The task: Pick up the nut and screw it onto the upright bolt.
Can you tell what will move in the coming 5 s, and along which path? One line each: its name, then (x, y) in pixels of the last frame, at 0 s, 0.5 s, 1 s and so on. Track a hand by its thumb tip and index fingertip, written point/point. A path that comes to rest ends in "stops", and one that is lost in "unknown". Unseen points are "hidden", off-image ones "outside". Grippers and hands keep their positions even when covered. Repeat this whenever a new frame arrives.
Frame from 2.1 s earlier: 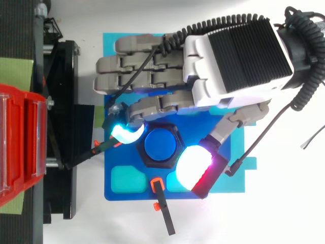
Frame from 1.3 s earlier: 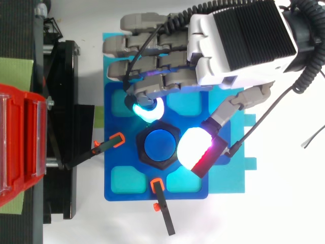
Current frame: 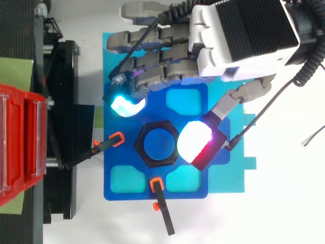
five-fingered robot hand: (189, 148)/(127, 108) (189, 154)/(139, 114) (189, 155)/(137, 115) (189, 157)/(131, 116) (188, 160)/(134, 119) (189, 160)/(139, 120) (189, 154)/(150, 114) (190, 148)/(145, 107) (190, 154)/(124, 107) (188, 172)/(121, 125) (186, 189)/(119, 142)

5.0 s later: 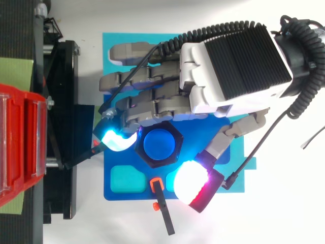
five-fingered robot hand: (186, 189)/(119, 142) (186, 179)/(126, 134) (187, 168)/(134, 124) (188, 161)/(136, 115) (188, 159)/(128, 110) (187, 172)/(123, 120) (185, 194)/(119, 141) (185, 195)/(119, 142) (184, 185)/(126, 138) (185, 179)/(129, 133) (185, 174)/(132, 128)

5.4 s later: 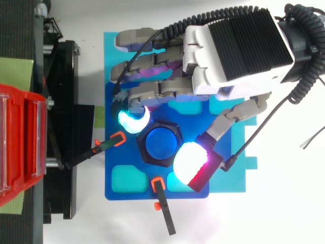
five-fingered robot hand: (185, 170)/(135, 125) (187, 171)/(136, 124) (189, 171)/(137, 124) (190, 169)/(138, 124) (190, 164)/(138, 121) (204, 160)/(138, 107) (229, 146)/(159, 86) (284, 115)/(221, 45) (324, 97)/(272, 19) outside outside

